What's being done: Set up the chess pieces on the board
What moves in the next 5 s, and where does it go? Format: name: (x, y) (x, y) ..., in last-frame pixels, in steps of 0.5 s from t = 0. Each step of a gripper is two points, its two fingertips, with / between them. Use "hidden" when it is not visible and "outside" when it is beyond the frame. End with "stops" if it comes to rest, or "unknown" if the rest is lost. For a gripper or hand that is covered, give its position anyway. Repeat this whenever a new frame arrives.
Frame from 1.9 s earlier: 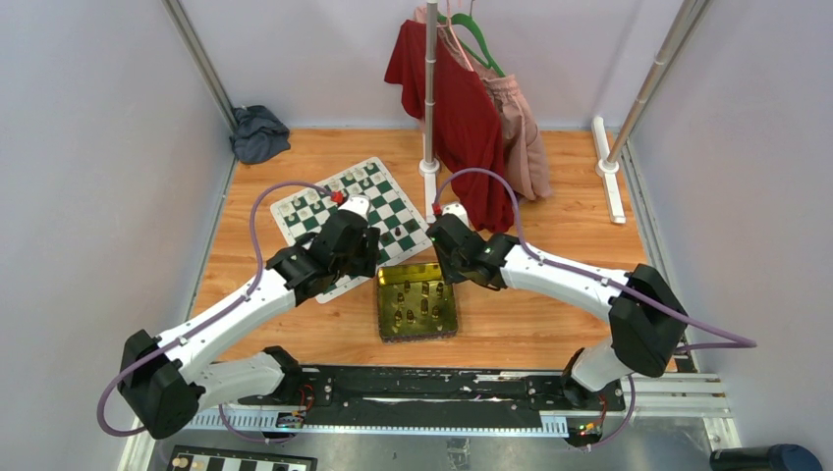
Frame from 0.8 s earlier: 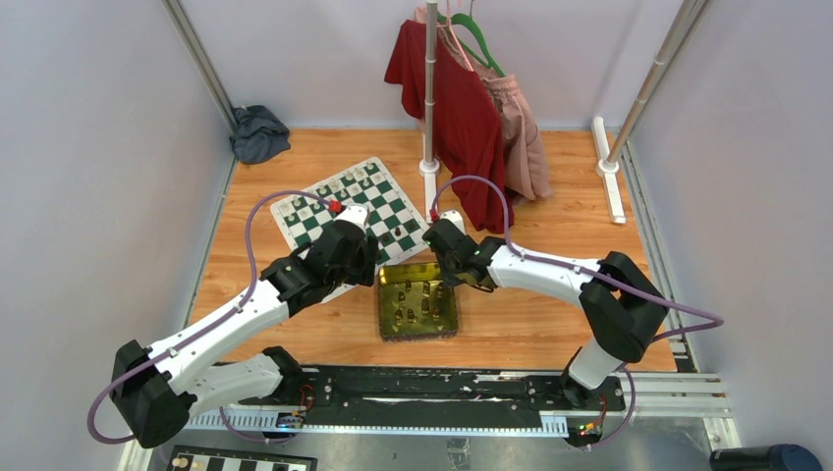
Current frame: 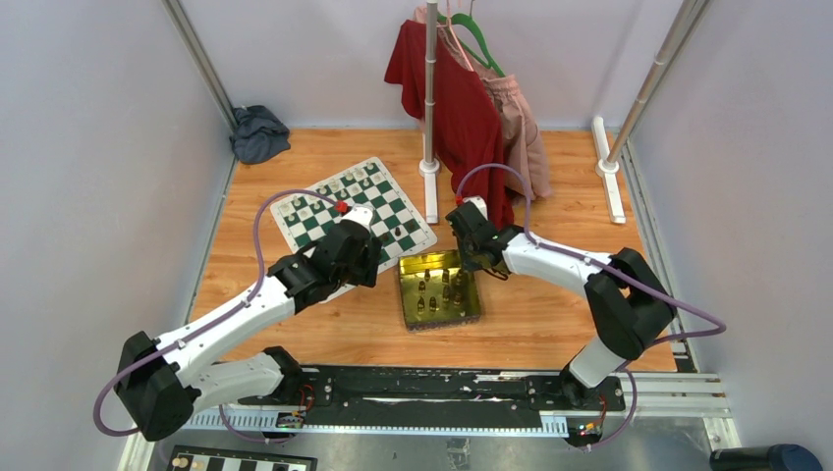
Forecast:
gold square tin: (439, 289) (452, 281) stops
dark chess pawn: (422, 286) (435, 277) stops
robot's left gripper: (351, 262)/(375, 268) (353, 261)/(378, 268) (360, 253)/(389, 262) (367, 252)/(396, 263) (370, 248)/(398, 259) (368, 246)/(397, 257) (364, 244)/(393, 255) stops
robot's right gripper: (469, 262)/(470, 262) (486, 256)/(487, 256) (484, 251)/(493, 250) (486, 252)/(496, 250) (472, 274)/(481, 270) (462, 280)/(470, 275) (458, 282)/(466, 278) (456, 282)/(464, 277) (456, 283)/(463, 279) (458, 282)/(462, 279) (461, 275)/(465, 273)

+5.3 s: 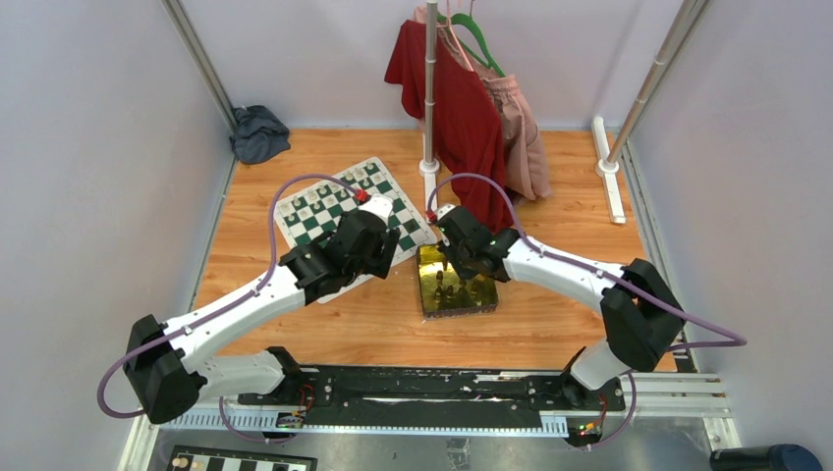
robot's left gripper: (357, 244)/(386, 255) (333, 244)/(368, 251) (308, 251)/(351, 253) (297, 254)/(341, 253) (287, 254)/(331, 251) stops
robot's right gripper: (460, 270)/(464, 267) (443, 245)/(447, 242) (403, 244)/(406, 240) (376, 252)/(380, 248) (367, 257)/(370, 254) stops

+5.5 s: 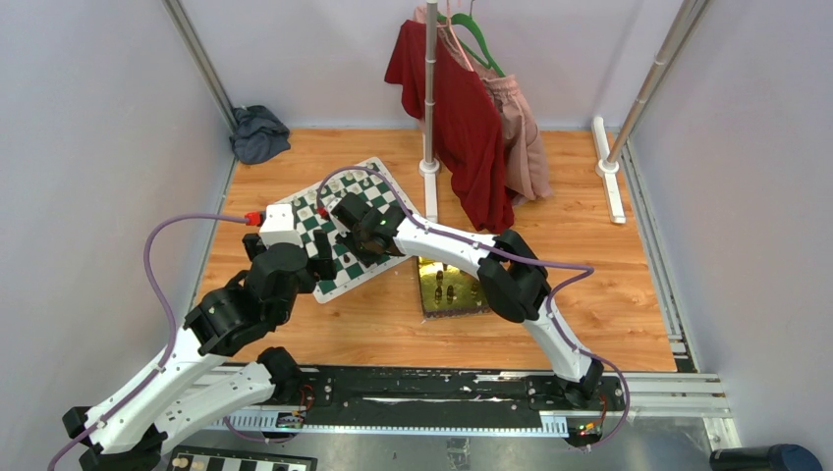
robot's left gripper: (285, 249)/(330, 246) (285, 249)/(329, 246) (283, 249)/(327, 246) (282, 248)/(327, 246) (297, 240)/(342, 242) (336, 234)/(377, 244) (384, 237)/(421, 254) (421, 245)/(454, 268) (427, 257)/(459, 277) (431, 261)/(460, 277) (430, 264)/(455, 275)
robot's right gripper: (363, 260)/(366, 257) (362, 262)/(368, 255) (359, 259)/(366, 252) (353, 252)/(360, 243) (365, 237)/(376, 225) (415, 231)/(429, 219) (466, 243)/(483, 234) (505, 241)/(524, 237) (513, 248)/(532, 245) stops

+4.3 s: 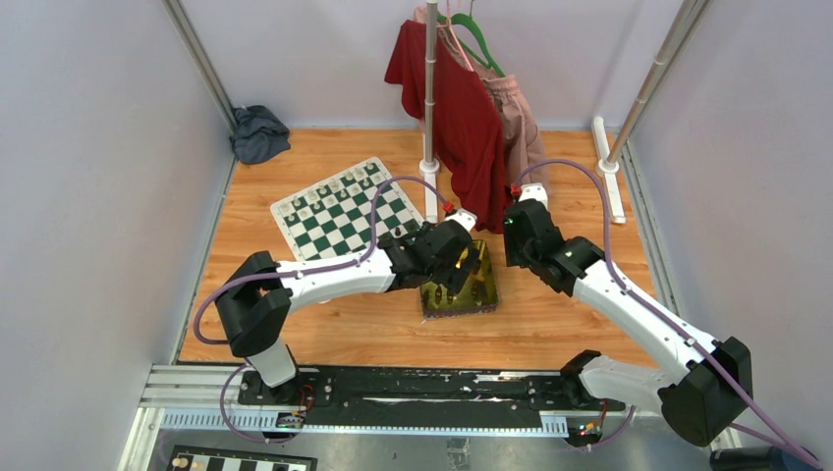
robot's left gripper: (430, 258)/(460, 276) (430, 264)/(458, 277) (431, 267)/(452, 276) (433, 270)/(449, 277) (435, 269)/(450, 276) (437, 268)/(449, 273) (437, 267)/(448, 271) (438, 267)/(446, 270) stops

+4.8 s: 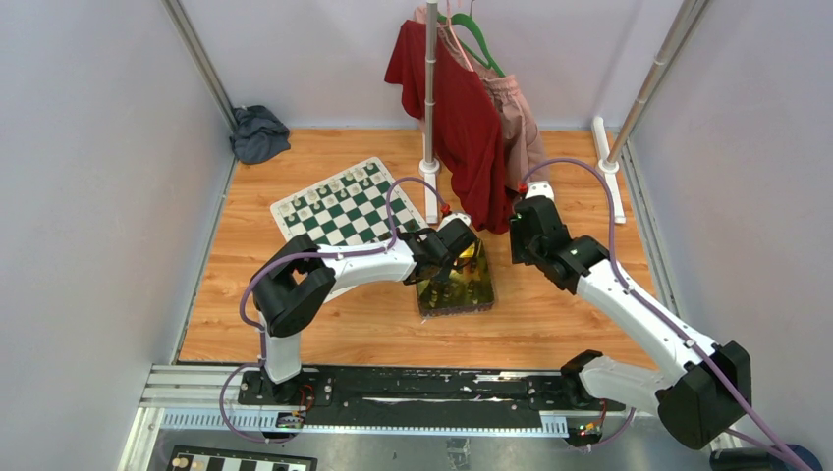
robot's left gripper: (435, 267)/(440, 269) (434, 268)/(439, 270) (432, 268)/(437, 270) (433, 268)/(438, 271) (433, 268)/(438, 271) (434, 267)/(439, 270) (434, 268)/(439, 270) (435, 267)/(440, 269) (437, 268)/(442, 271) (442, 262)/(447, 264) (431, 244)/(437, 246)
robot's right gripper: (519, 247)/(536, 245) (520, 249)/(537, 246) (510, 254)/(526, 252) (492, 270)/(504, 267) (485, 274)/(496, 272) (482, 277)/(490, 275) (483, 278)/(484, 278) (491, 277)/(491, 277) (497, 273)/(497, 273) stops

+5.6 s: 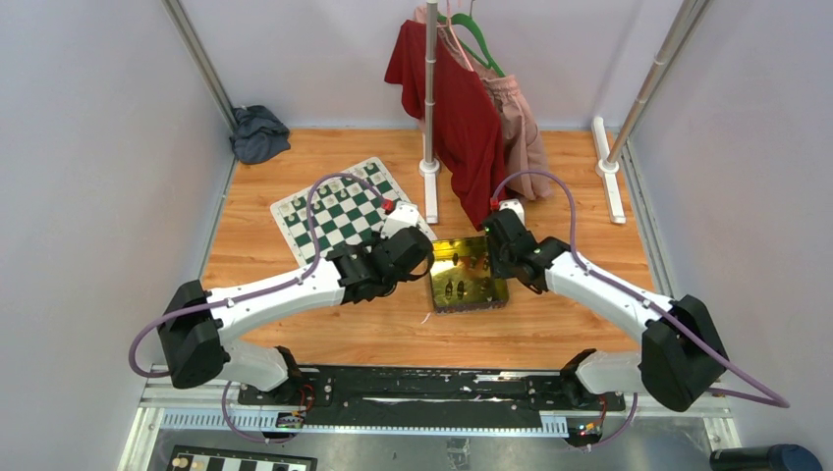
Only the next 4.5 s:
robot's left gripper: (389, 257)/(395, 259) (355, 271)/(361, 271) (335, 282)/(341, 280) (320, 283)/(325, 281) (319, 283)/(324, 281) (319, 283)/(324, 280) (320, 281)/(325, 279) (320, 281)/(326, 278) (315, 282)/(327, 276) (305, 268)/(330, 256)

